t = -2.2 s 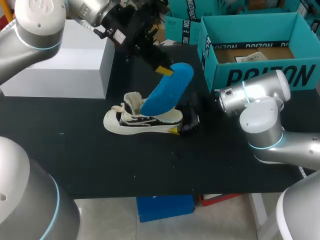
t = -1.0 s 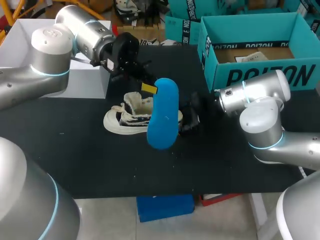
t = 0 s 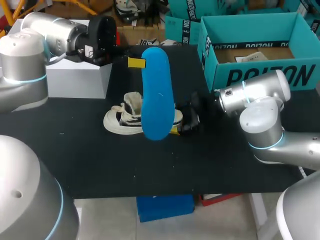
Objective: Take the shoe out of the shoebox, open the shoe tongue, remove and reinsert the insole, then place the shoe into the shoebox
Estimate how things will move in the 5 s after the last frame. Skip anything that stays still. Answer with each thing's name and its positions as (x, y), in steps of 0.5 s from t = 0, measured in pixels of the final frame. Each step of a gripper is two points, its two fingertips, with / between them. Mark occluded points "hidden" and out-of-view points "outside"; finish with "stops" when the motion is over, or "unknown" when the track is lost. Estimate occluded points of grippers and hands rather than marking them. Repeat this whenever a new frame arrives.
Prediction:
blue and white insole: (158, 95) (156, 88) (157, 85) stops
robot's left gripper: (148, 61)/(147, 61) (143, 53)/(142, 53) (144, 50)/(144, 51) stops
robot's right gripper: (170, 130)/(169, 114) (170, 130)/(169, 114) (170, 130)/(169, 114) (170, 130)/(169, 114) (179, 128)/(176, 109) (182, 120)/(179, 103) (178, 115)/(177, 98) (171, 113)/(168, 95) (168, 113)/(165, 96) (165, 112)/(162, 95) (169, 114)/(167, 95)

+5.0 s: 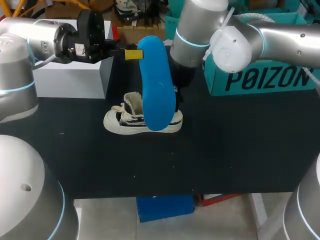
robot's right gripper: (169, 114)/(167, 95) (173, 116)/(172, 97) (176, 119)/(175, 100) (179, 124)/(179, 105) (180, 126)/(180, 108) (180, 130)/(181, 112) (181, 130)/(181, 112) (186, 121)/(186, 103) (183, 115)/(182, 98) (178, 112)/(177, 94) (168, 111)/(166, 94)

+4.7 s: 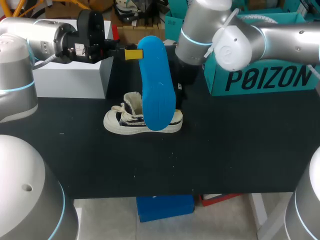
black and white canvas shoe: (143, 117) (143, 117) (143, 117) (143, 117) (143, 117) (143, 116) (143, 114) (146, 105) (154, 95) (159, 93) (160, 93)
robot's right gripper: (175, 111)/(173, 94) (163, 111)/(162, 93) (154, 113)/(153, 96) (150, 116)/(150, 100) (151, 116)/(150, 106) (150, 111)/(150, 111) (150, 111)/(150, 111) (151, 100)/(151, 100) (162, 87)/(163, 86) (171, 85)/(172, 85) (174, 87)/(174, 87)

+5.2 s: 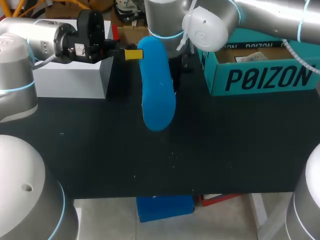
black and white canvas shoe: (159, 94) (159, 100) (158, 107) (158, 111) stops
robot's right gripper: (173, 90)/(173, 90) (173, 100)/(173, 100) (171, 109)/(171, 109) (170, 115)/(171, 115) (165, 109)/(183, 110) (169, 94)/(193, 98) (174, 89)/(196, 96) (177, 87)/(196, 97) (177, 81)/(192, 96) (184, 77)/(191, 95) (187, 77)/(189, 95)

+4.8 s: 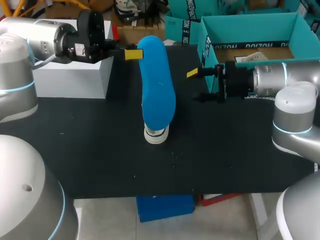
blue and white insole: (157, 85) (158, 83) (155, 84) (148, 80) (150, 79) (153, 85) (139, 109) (138, 113) (142, 117) stops
robot's left gripper: (144, 50)/(143, 51) (144, 51)/(144, 51) (149, 63)/(148, 64) (143, 73)/(142, 74) (144, 71)/(143, 73) (150, 89)/(150, 90) (138, 125)/(137, 127) (134, 130)/(134, 131) (139, 136)/(139, 137) (137, 146)/(137, 147) (137, 147)/(137, 147)

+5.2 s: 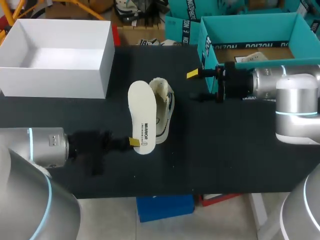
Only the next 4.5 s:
blue and white insole: (143, 116) (147, 109) (151, 102) (152, 99) stops
robot's left gripper: (140, 143)/(140, 143) (145, 126)/(145, 127) (150, 122)/(150, 123) (150, 122)/(150, 123) (150, 122)/(150, 123) (150, 122)/(150, 123) (150, 122)/(150, 123) (149, 122)/(149, 122) (145, 115)/(134, 125) (138, 101)/(117, 113)
robot's right gripper: (187, 77)/(188, 94) (187, 77)/(188, 94) (186, 77)/(188, 94) (166, 77)/(169, 93) (159, 81)/(162, 97) (154, 85)/(157, 98) (155, 91)/(156, 92) stops

